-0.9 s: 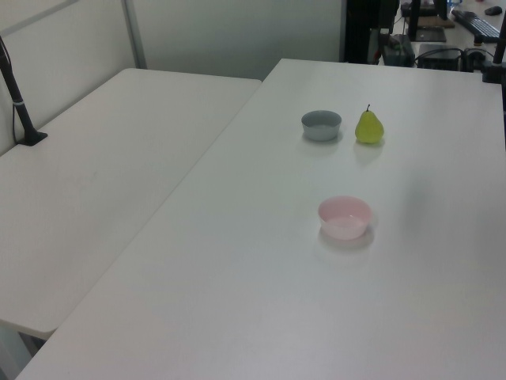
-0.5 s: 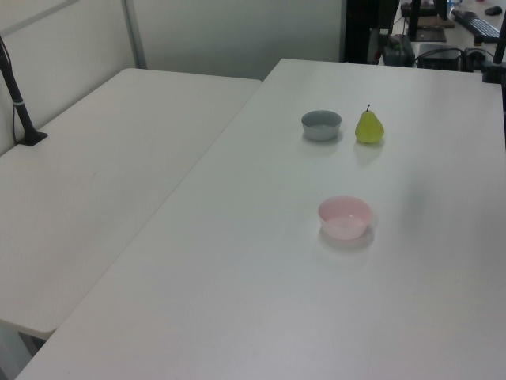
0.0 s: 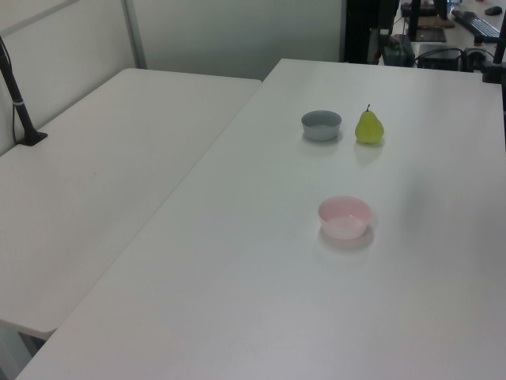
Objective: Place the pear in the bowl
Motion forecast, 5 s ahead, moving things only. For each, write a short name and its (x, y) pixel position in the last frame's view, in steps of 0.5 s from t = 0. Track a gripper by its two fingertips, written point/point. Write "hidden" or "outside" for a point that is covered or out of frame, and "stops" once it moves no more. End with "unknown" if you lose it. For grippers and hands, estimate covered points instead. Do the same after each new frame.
green pear: (369, 128) (369, 128) (369, 128) (369, 128) (369, 128) (369, 128) (370, 125) (376, 96) (384, 63) (379, 53) (373, 83)
gripper: (387, 35)/(383, 46) (390, 26)/(401, 39) (398, 24)/(401, 38) (383, 67)/(381, 80) (377, 101)/(372, 115) (371, 121)/(368, 136) (371, 123)/(368, 134) (376, 94)/(374, 104) (385, 61)/(383, 69) (380, 51)/(379, 59) (377, 77)/(376, 86)

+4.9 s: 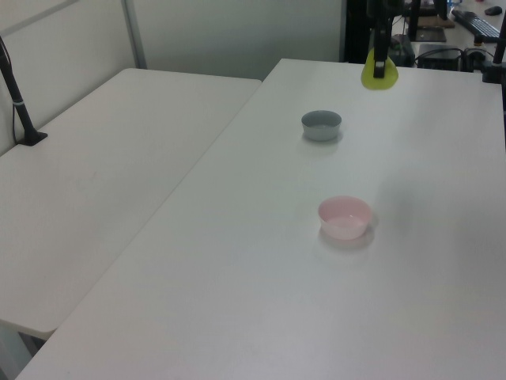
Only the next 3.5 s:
green pear: (379, 70) (355, 125) (335, 177) (340, 200) (344, 212) stops
gripper: (380, 68)/(378, 77) (356, 121)/(354, 133) (336, 171)/(334, 184) (341, 196)/(341, 211) (343, 205)/(342, 223) (350, 181)/(345, 204) (371, 109)/(362, 128) (387, 59)/(373, 74)

